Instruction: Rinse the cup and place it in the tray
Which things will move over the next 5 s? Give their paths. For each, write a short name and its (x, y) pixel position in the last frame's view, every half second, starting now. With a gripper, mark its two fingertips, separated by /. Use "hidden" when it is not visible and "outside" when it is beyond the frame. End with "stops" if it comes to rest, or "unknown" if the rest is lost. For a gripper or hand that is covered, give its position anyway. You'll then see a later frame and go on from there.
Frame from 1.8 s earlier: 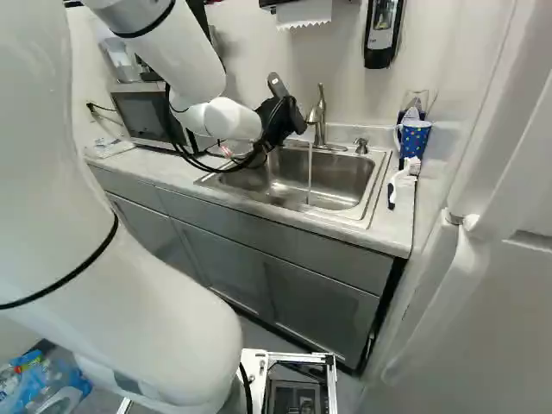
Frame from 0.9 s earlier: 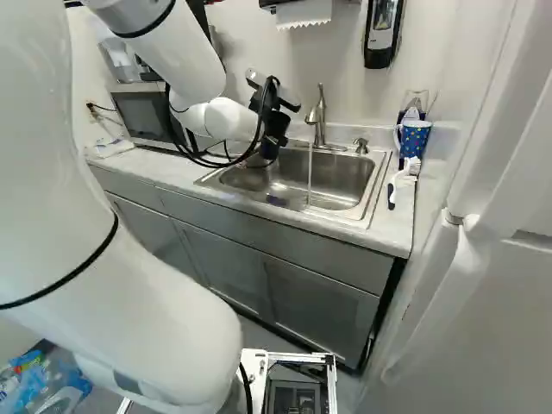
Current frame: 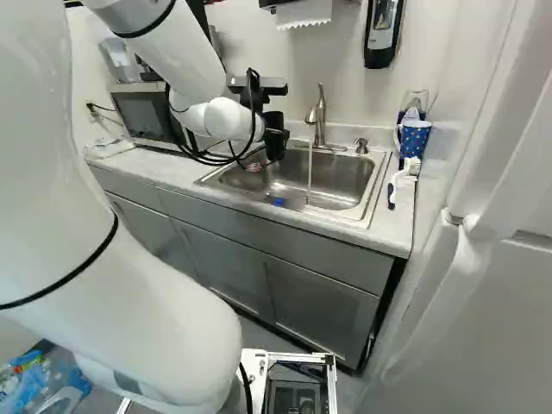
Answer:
dark plastic cup: (273, 136) (273, 135) (265, 123) (253, 115) (244, 115) (241, 122) (238, 128) (237, 134) stops
black robot gripper: (285, 134)/(261, 134) (285, 132)/(261, 132) (277, 120)/(253, 120) (265, 112)/(241, 112) (256, 113)/(232, 112) (253, 119)/(229, 118) (250, 125)/(227, 124) (250, 130)/(224, 129) (254, 132)/(219, 130) (257, 129)/(215, 126) (255, 120)/(213, 118)

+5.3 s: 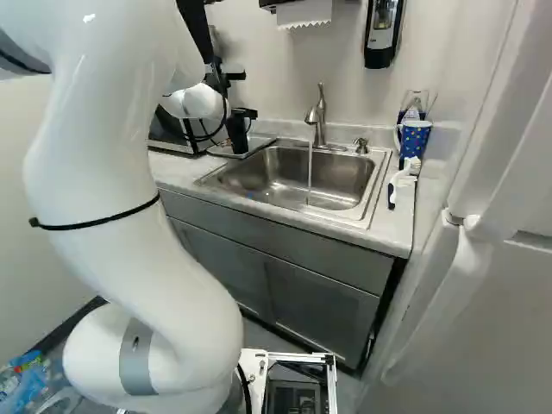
black robot gripper: (254, 115)/(211, 113) (254, 106)/(210, 104) (263, 100)/(218, 98) (273, 93)/(226, 92) (284, 90)/(236, 87) (298, 85)/(249, 83) (310, 74)/(262, 72) (314, 74)/(269, 72) (318, 74)/(275, 72) (321, 76)/(279, 73) (322, 78)/(279, 75)

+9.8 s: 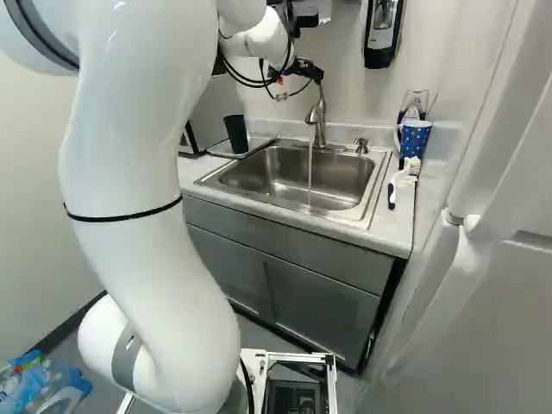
black robot gripper: (319, 83)/(279, 81) (321, 74)/(277, 70) (320, 73)/(279, 70) (320, 76)/(279, 72) (320, 79)/(280, 76) (319, 83)/(282, 82) (318, 87)/(281, 85) (316, 84)/(278, 82) (314, 81)/(276, 79) (309, 79)/(270, 78) (302, 84)/(262, 83)

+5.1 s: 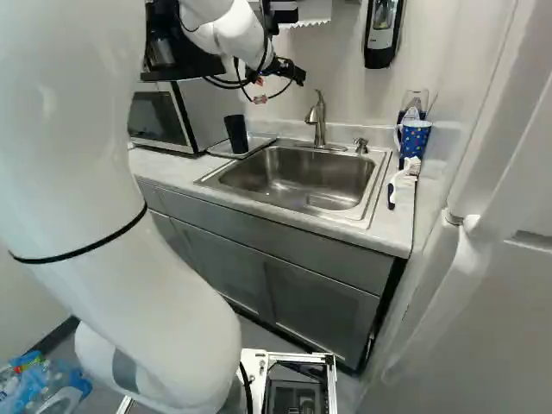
black robot gripper: (301, 85)/(260, 85) (297, 97)/(256, 95) (294, 108)/(249, 105) (294, 117)/(246, 114) (303, 122)/(253, 119) (316, 124)/(267, 120) (320, 119)/(273, 115) (318, 110)/(272, 107) (316, 101)/(272, 98) (312, 86)/(269, 83) (313, 76)/(271, 78)

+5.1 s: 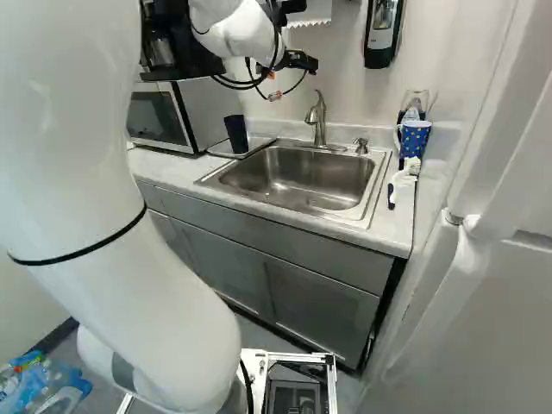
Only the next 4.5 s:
black robot gripper: (313, 74)/(272, 78) (317, 73)/(277, 78) (318, 76)/(278, 80) (319, 79)/(280, 83) (319, 81)/(280, 85) (319, 83)/(280, 86) (318, 85)/(280, 89) (318, 88)/(280, 92) (317, 89)/(280, 93) (313, 85)/(275, 89)

